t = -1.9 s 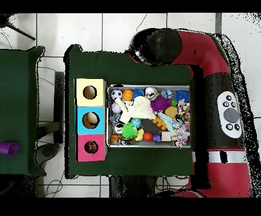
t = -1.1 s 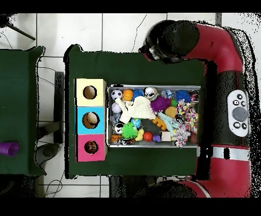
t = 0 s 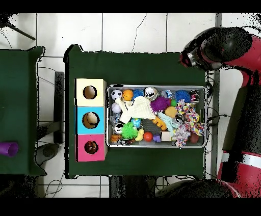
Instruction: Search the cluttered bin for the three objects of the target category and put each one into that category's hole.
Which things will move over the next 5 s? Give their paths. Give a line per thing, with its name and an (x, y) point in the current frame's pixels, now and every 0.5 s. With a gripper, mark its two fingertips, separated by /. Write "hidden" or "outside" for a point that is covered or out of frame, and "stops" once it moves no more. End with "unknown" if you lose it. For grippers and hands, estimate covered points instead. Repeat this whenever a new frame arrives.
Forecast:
gripper: (186, 60)/(194, 55) (192, 67)/(200, 62) (193, 74)/(202, 69) (192, 76)/(200, 71) (189, 78)/(197, 73) (186, 79)/(194, 75) (183, 81)/(191, 77) (179, 84)/(187, 80) (175, 87)/(182, 83) (172, 91)/(179, 88) (170, 96)/(177, 93)

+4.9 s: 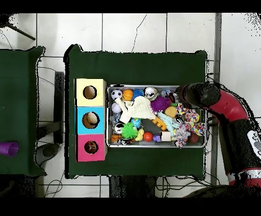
purple spiky ball: (160, 105) (160, 105) (160, 105) (161, 105) (159, 106) (156, 108) (158, 106) stops
gripper: (170, 96)/(177, 93) (171, 99)/(177, 96) (173, 99)/(179, 97) (173, 99)/(179, 96) (171, 99)/(177, 97) (162, 104)/(169, 102) (153, 109)/(161, 108) (157, 111)/(166, 111) (178, 99)/(186, 100) (184, 85)/(192, 86) (178, 85)/(185, 85)

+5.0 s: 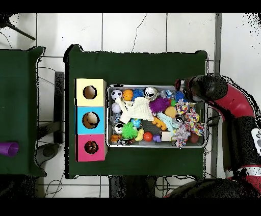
gripper: (178, 85)/(185, 85) (178, 86)/(185, 87) (177, 87)/(184, 87) (166, 96)/(173, 97) (157, 104)/(164, 104) (156, 110)/(164, 111) (161, 116)/(169, 117) (166, 114)/(174, 115) (175, 110)/(182, 111) (183, 100)/(191, 101) (185, 91)/(192, 91)

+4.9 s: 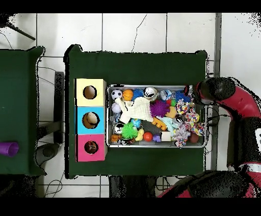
gripper: (186, 92)/(193, 93) (185, 91)/(191, 90) (188, 94)/(193, 92) (191, 93)/(196, 91) (191, 93)/(196, 91) (192, 93)/(196, 91) (197, 91)/(197, 91) (196, 91)/(196, 91) (189, 89)/(189, 89) (175, 84)/(175, 84) (176, 81)/(176, 81)

